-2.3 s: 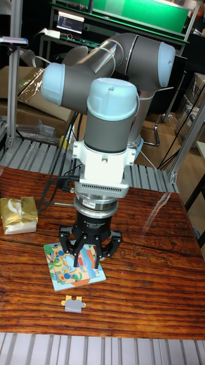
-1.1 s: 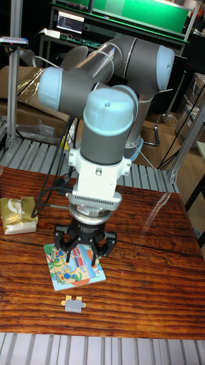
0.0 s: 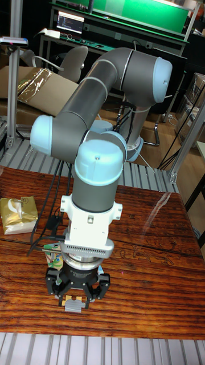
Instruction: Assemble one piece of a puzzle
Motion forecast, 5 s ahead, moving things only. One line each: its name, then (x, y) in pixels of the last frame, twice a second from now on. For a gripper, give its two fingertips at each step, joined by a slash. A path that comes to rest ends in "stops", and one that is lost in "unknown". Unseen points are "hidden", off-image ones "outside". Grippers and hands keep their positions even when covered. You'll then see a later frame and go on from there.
black two-finger gripper: (60, 306)/(86, 309) (60, 307)/(86, 309) (59, 307)/(85, 310) (60, 305)/(86, 307) (61, 303)/(87, 305) (63, 304)/(88, 299) (65, 307)/(87, 297) (67, 310)/(85, 295) (68, 312)/(82, 294) (69, 312)/(80, 293) (68, 311)/(78, 292)

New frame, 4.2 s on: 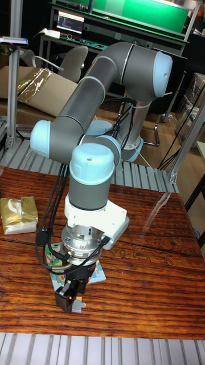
black two-finger gripper: (69, 312)/(81, 293) (69, 312)/(79, 292) (68, 311)/(77, 292) (68, 310)/(75, 291) (68, 308)/(74, 290) (70, 310)/(74, 291) (71, 312)/(75, 293) (73, 314)/(76, 294) stops

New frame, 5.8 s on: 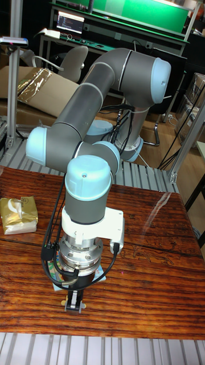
gray and yellow puzzle piece: (74, 305) (74, 301) (74, 299) (74, 299) (74, 299) (74, 299) (73, 300) (73, 300) (73, 301) (72, 302) (71, 303)
black two-finger gripper: (73, 313)/(75, 298) (73, 314)/(75, 298) (72, 315)/(74, 298) (72, 316)/(74, 299) (72, 317)/(74, 300) (72, 317)/(74, 300) (72, 314)/(75, 298) (73, 312)/(75, 296) (73, 311)/(76, 295) (73, 311)/(76, 295) (70, 311)/(74, 294)

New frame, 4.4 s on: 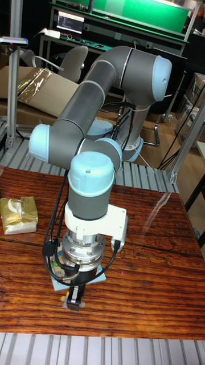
gray and yellow puzzle piece: (73, 302) (71, 303) (70, 304) (70, 304) (70, 304) (70, 303) (70, 301) (69, 300) (67, 298) (63, 297) (58, 295)
black two-finger gripper: (73, 310)/(76, 295) (71, 311)/(75, 294) (69, 312)/(73, 293) (69, 312)/(73, 294) (70, 313)/(73, 296) (70, 312)/(73, 296) (70, 310)/(73, 294) (68, 308)/(72, 293) (66, 306)/(71, 291) (62, 304)/(68, 290) (56, 302)/(64, 289)

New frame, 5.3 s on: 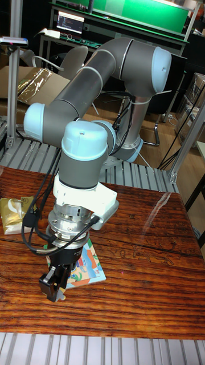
gray and yellow puzzle piece: (54, 293) (50, 293) (46, 292) (43, 292) (42, 292) (41, 290) (40, 289) (39, 287) stops
black two-finger gripper: (53, 301)/(61, 288) (48, 300)/(58, 288) (44, 300)/(55, 287) (41, 299)/(52, 287) (40, 299)/(51, 287) (40, 298)/(50, 288) (40, 298)/(49, 288) (41, 297)/(48, 289) (41, 296)/(49, 288) (42, 295)/(50, 286) (41, 295)/(49, 286)

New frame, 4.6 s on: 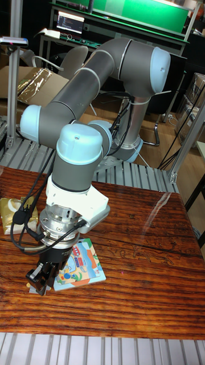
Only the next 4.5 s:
black two-finger gripper: (42, 295)/(50, 286) (41, 295)/(49, 286) (39, 295)/(48, 286) (38, 295)/(46, 286) (38, 295)/(46, 287) (38, 295)/(46, 287) (40, 295)/(48, 287) (42, 295)/(50, 286) (44, 295)/(51, 285) (46, 291)/(53, 279)

